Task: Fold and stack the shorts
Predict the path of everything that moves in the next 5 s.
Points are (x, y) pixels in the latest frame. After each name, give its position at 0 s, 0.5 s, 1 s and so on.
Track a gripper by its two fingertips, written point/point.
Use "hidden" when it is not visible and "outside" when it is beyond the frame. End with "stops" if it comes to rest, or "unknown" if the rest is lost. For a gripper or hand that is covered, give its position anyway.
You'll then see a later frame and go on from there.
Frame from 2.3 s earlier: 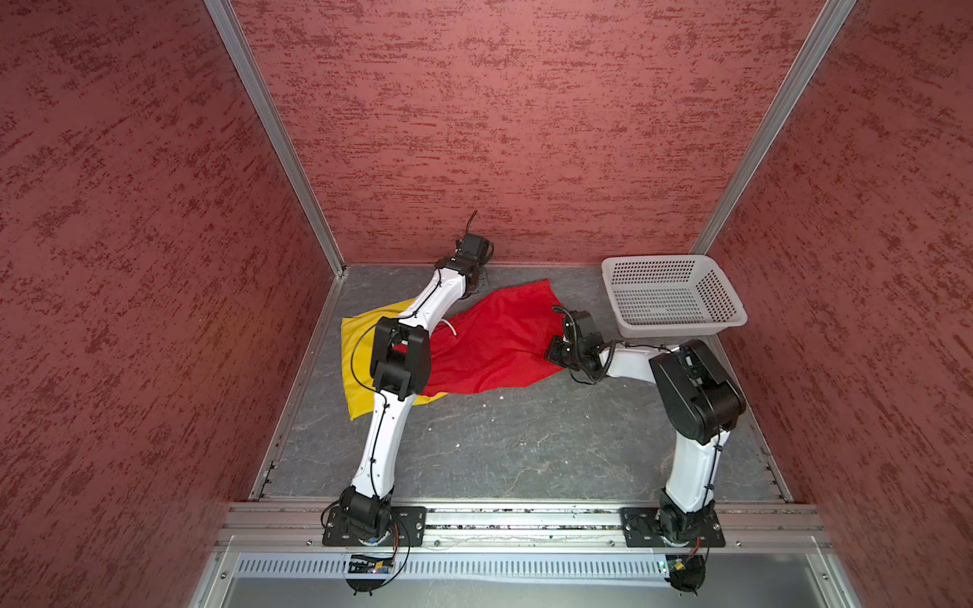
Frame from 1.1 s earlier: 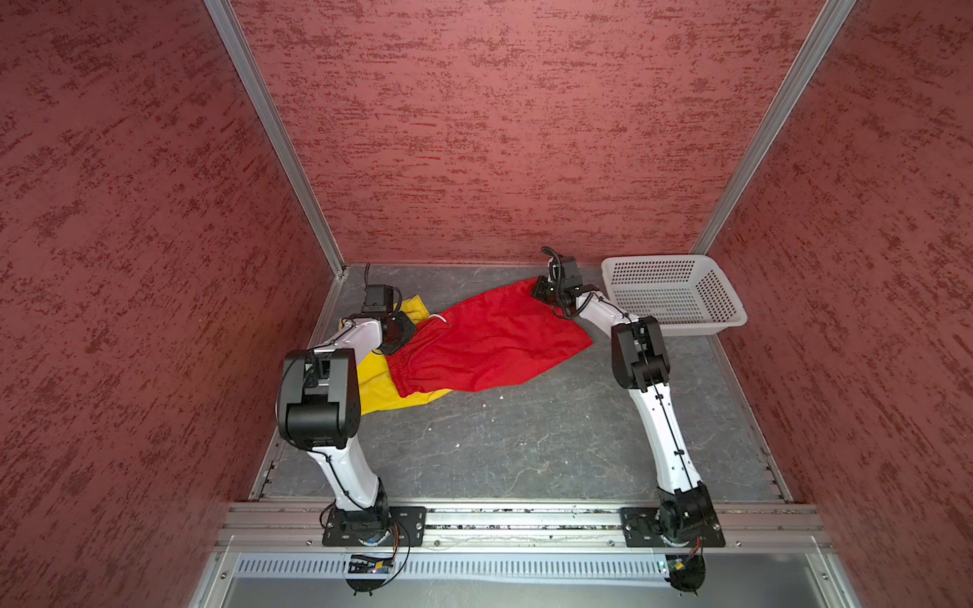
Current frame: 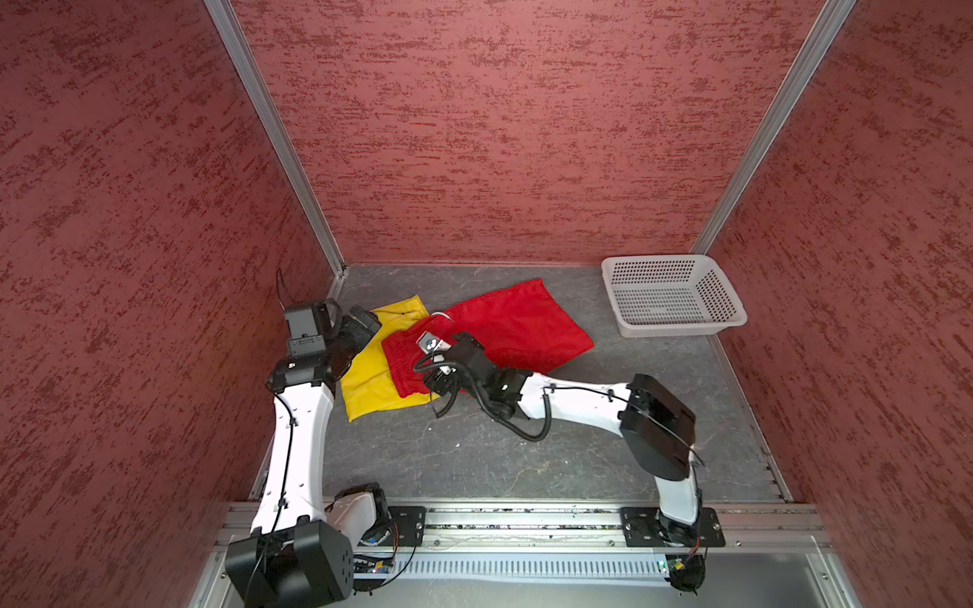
robot's left gripper: (350, 348)/(375, 317) (349, 376)/(370, 342) (353, 379)/(375, 346) (372, 379)/(394, 348) (403, 367)/(419, 336) (418, 368)/(436, 337) (428, 348)/(430, 344) (424, 321)/(426, 319) (424, 317)/(426, 315) (444, 303)/(447, 302) (472, 299)/(475, 299)
robot's right gripper: (426, 370)/(452, 338) (408, 404)/(420, 368) (414, 382)/(417, 375) (425, 355)/(425, 354) (435, 355)/(436, 354) (434, 355)/(435, 354) (432, 363)/(437, 360) (480, 341)/(486, 340) (479, 388)/(480, 388) (468, 408)/(469, 408) (552, 362)/(552, 363)

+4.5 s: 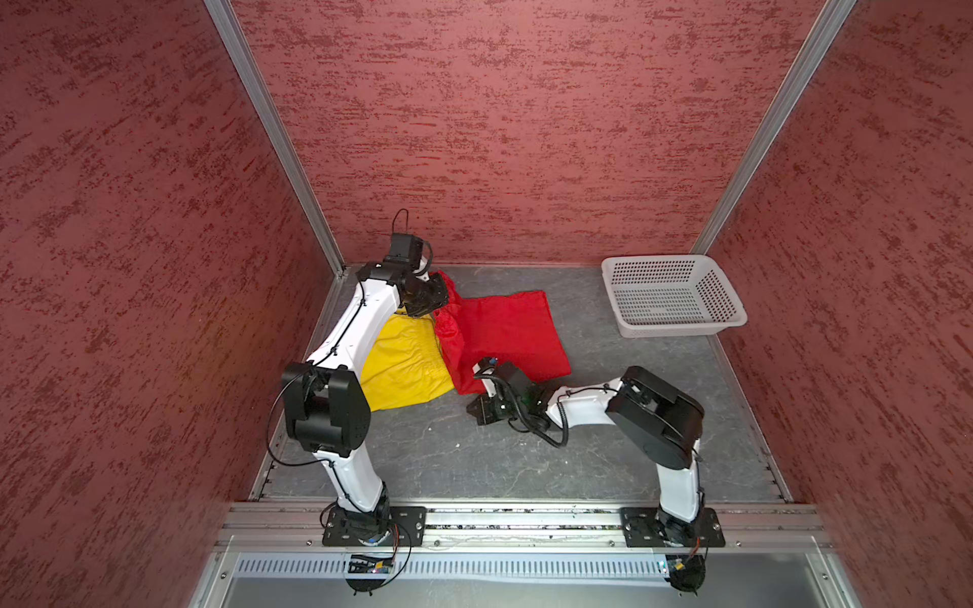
red shorts: (500, 337) (508, 342) (511, 343) (514, 344) (515, 344) (514, 343) (514, 342) (513, 342) (511, 340) (498, 333) (476, 330)
robot's left gripper: (444, 303)/(447, 302) (472, 299)/(475, 299) (488, 301)/(491, 301) (509, 317)/(512, 317) (517, 312)/(529, 309) (544, 314)/(562, 306) (458, 335)/(479, 324) (454, 350)/(465, 345) (468, 348)/(469, 347) (453, 315)/(454, 315) (440, 308)/(441, 308)
robot's right gripper: (468, 408)/(469, 408) (552, 363)/(552, 363) (561, 375)/(561, 375) (560, 375)/(560, 375) (558, 374)/(558, 375) (557, 375)/(557, 375) (567, 363)/(574, 366) (552, 361)/(564, 364) (551, 369)/(565, 372) (553, 377)/(566, 379) (554, 379)/(567, 381)

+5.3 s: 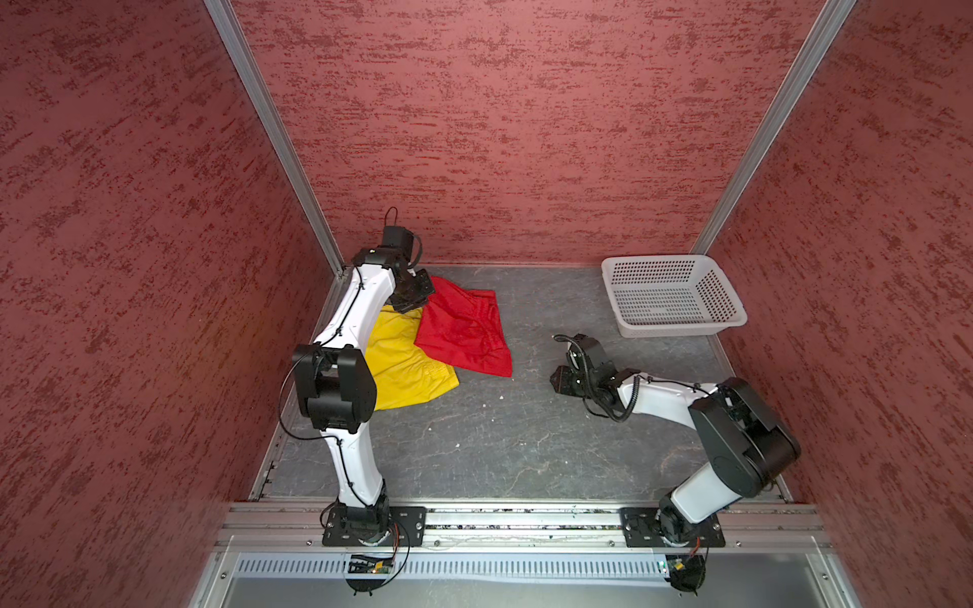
red shorts: (464, 328) (406, 350) (406, 350) (406, 345) (405, 328) (404, 312) stops
yellow shorts: (392, 357) (388, 362) (388, 362) (387, 357) (386, 340) (385, 322) stops
robot's left gripper: (424, 302)/(425, 301) (334, 355)/(362, 325) (360, 346)/(391, 321) (396, 380)/(406, 372) (398, 362)/(406, 355) (397, 340)/(410, 331) (371, 305)/(409, 289) (363, 340)/(399, 324) (358, 364)/(395, 351) (354, 355)/(389, 342) (358, 346)/(393, 335)
robot's right gripper: (551, 379)/(563, 381) (547, 379)/(560, 381) (545, 378)/(557, 380) (548, 381)/(558, 383) (544, 380)/(552, 382) (539, 375)/(547, 377) (552, 339)/(568, 341) (607, 320)/(648, 326) (618, 342)/(660, 347) (637, 348)/(677, 358) (645, 339)/(683, 352)

